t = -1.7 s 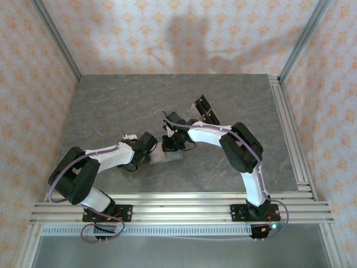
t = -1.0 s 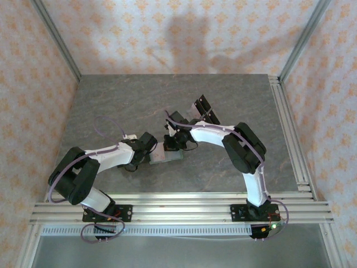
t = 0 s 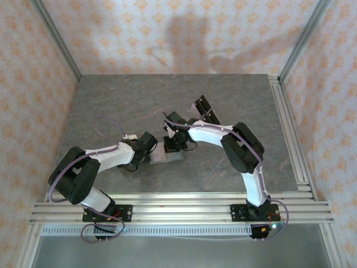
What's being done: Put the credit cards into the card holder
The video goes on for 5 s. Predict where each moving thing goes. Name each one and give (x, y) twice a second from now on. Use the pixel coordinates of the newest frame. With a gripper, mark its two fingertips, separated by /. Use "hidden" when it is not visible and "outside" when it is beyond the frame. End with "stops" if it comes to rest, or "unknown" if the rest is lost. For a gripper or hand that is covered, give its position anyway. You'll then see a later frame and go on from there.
robot's left gripper: (123, 160)/(142, 156) (123, 160)/(142, 156) (123, 160)/(142, 156) (123, 160)/(142, 156) (123, 160)/(142, 156) (122, 160)/(142, 156) (134, 150)/(153, 147) (135, 152)/(154, 149) stops
robot's right gripper: (167, 151)/(167, 151) (166, 152)/(166, 152) (166, 152)/(166, 152) (165, 153)/(165, 153) (164, 153)/(164, 153) (168, 136)/(173, 136) (174, 143)/(180, 142) (174, 143)/(179, 143) (170, 145)/(176, 144) (171, 144)/(178, 143) (167, 147)/(173, 147)

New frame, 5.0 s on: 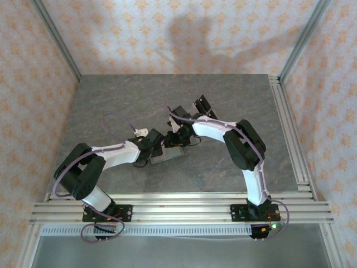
robot's left gripper: (136, 152)/(155, 148) (134, 153)/(153, 149) (131, 154)/(151, 149) (136, 157)/(155, 153) (139, 155)/(159, 152) (131, 153)/(151, 148) (128, 156)/(147, 151) (132, 160)/(151, 157) (137, 161)/(156, 158) stops
robot's right gripper: (167, 147)/(173, 147) (163, 148)/(169, 149) (160, 149)/(166, 149) (157, 151)/(163, 152) (160, 149)/(166, 150) (156, 151)/(162, 152) (151, 151)/(157, 152) (150, 152)/(155, 152) (150, 152)/(155, 152) (150, 152)/(155, 152) (150, 140)/(156, 141)

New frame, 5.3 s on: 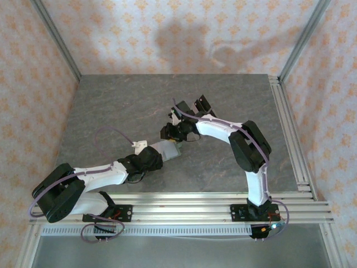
pale pink credit card: (195, 112) (195, 112) (195, 112) (195, 112) (195, 112) (195, 112) (195, 112) (195, 112) (195, 113) (197, 126) (195, 136)
robot's left gripper: (138, 160)/(157, 158) (138, 159)/(157, 156) (127, 156)/(146, 150) (124, 162)/(144, 156) (127, 155)/(145, 149) (129, 152)/(148, 146) (130, 151)/(149, 145) (130, 151)/(149, 146) (132, 151)/(151, 145) (139, 151)/(157, 145) (140, 149)/(158, 144)
robot's right gripper: (161, 138)/(167, 139) (156, 147)/(162, 148) (146, 149)/(152, 150) (149, 147)/(156, 148) (187, 105)/(193, 104) (194, 109)/(198, 108) (194, 111)/(196, 110) (194, 111)/(194, 111) (192, 105)/(192, 105) (198, 123)/(198, 123) (198, 134)/(198, 134)

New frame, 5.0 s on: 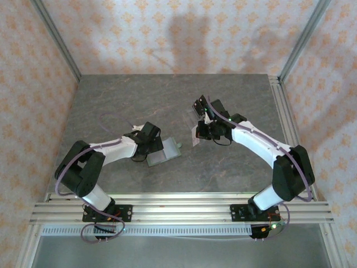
pale pink credit card: (195, 136) (193, 136) (181, 144) (177, 145) (174, 146) (172, 147) (170, 148) (168, 149) (166, 150) (164, 151) (163, 152)
robot's left gripper: (140, 149)/(158, 144) (152, 137)/(169, 132) (145, 141)/(164, 137) (140, 149)/(159, 148) (137, 152)/(156, 149) (135, 154)/(154, 150) (133, 155)/(152, 151) (133, 155)/(152, 151) (133, 155)/(152, 151) (133, 155)/(152, 151) (125, 158)/(144, 154)
robot's right gripper: (198, 134)/(198, 134) (195, 134)/(195, 134) (183, 142)/(183, 142) (180, 145)/(180, 145) (178, 145)/(178, 145) (176, 148)/(176, 148) (173, 147)/(173, 147) (173, 149)/(173, 149) (171, 150)/(171, 150) (169, 150)/(169, 150) (168, 151)/(168, 151)

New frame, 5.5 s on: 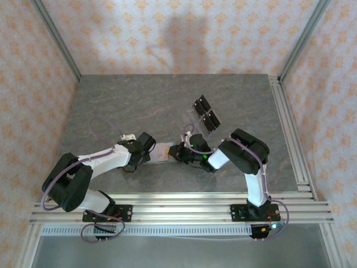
pale pink credit card: (162, 152) (160, 152) (158, 152) (158, 152) (158, 152) (158, 152) (158, 152) stops
robot's right gripper: (167, 152)/(167, 152) (164, 152)/(164, 152) (162, 152)/(162, 152) (165, 147)/(169, 150) (166, 143)/(166, 143) (168, 153)/(168, 153) (167, 153)/(167, 153) (160, 153)/(160, 153) stops

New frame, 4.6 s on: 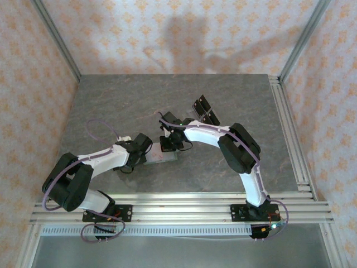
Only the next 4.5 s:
robot's right gripper: (164, 150)/(164, 150) (161, 152)/(161, 152) (156, 152)/(156, 152) (158, 149)/(158, 149) (161, 152)/(161, 152) (159, 152)/(159, 152) stops

